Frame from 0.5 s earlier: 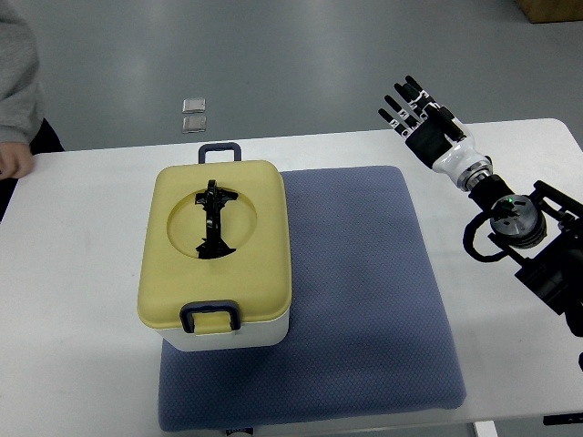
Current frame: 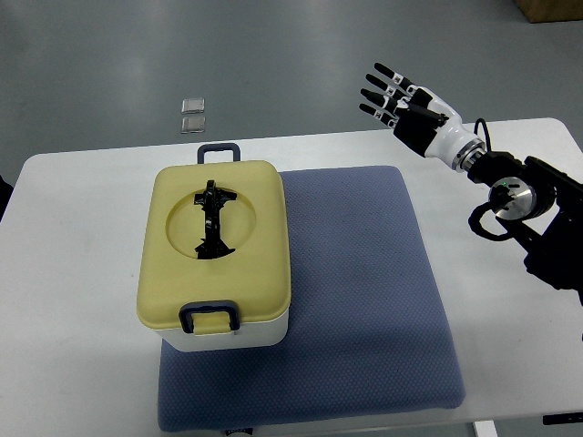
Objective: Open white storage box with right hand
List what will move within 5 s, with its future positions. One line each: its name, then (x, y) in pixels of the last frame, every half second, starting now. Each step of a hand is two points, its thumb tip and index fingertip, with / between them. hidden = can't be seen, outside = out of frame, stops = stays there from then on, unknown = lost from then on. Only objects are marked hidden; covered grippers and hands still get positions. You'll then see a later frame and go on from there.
yellow box lid: (216, 240) (216, 240) (216, 240) (216, 240) (216, 240) (214, 239) (207, 234) (199, 229) (239, 179) (374, 131) (441, 172)
five-fingered robot hand: (412, 106)/(376, 66) (356, 140)/(303, 95) (300, 175)/(230, 124) (263, 202)/(184, 147) (237, 223)/(158, 166) (222, 225)/(143, 171) (215, 213)/(158, 182) (207, 200)/(172, 193) (252, 143)/(220, 141) (384, 98)/(355, 93) (447, 140)/(422, 137)

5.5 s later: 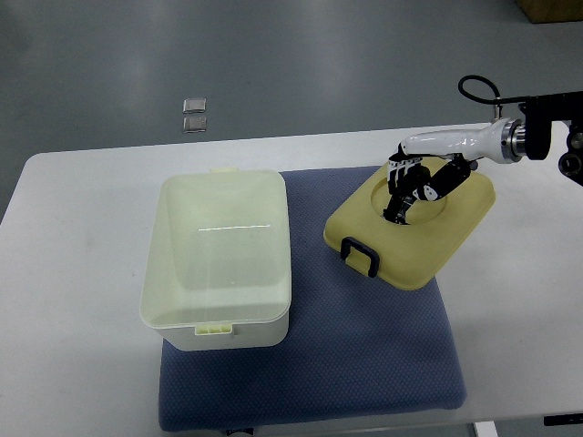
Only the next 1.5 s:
yellow box lid: (411, 221) (369, 236) (362, 250) (359, 256)
five-fingered robot hand: (416, 194)/(393, 190) (364, 210)/(342, 207) (380, 219)/(340, 177) (396, 148)/(377, 91)

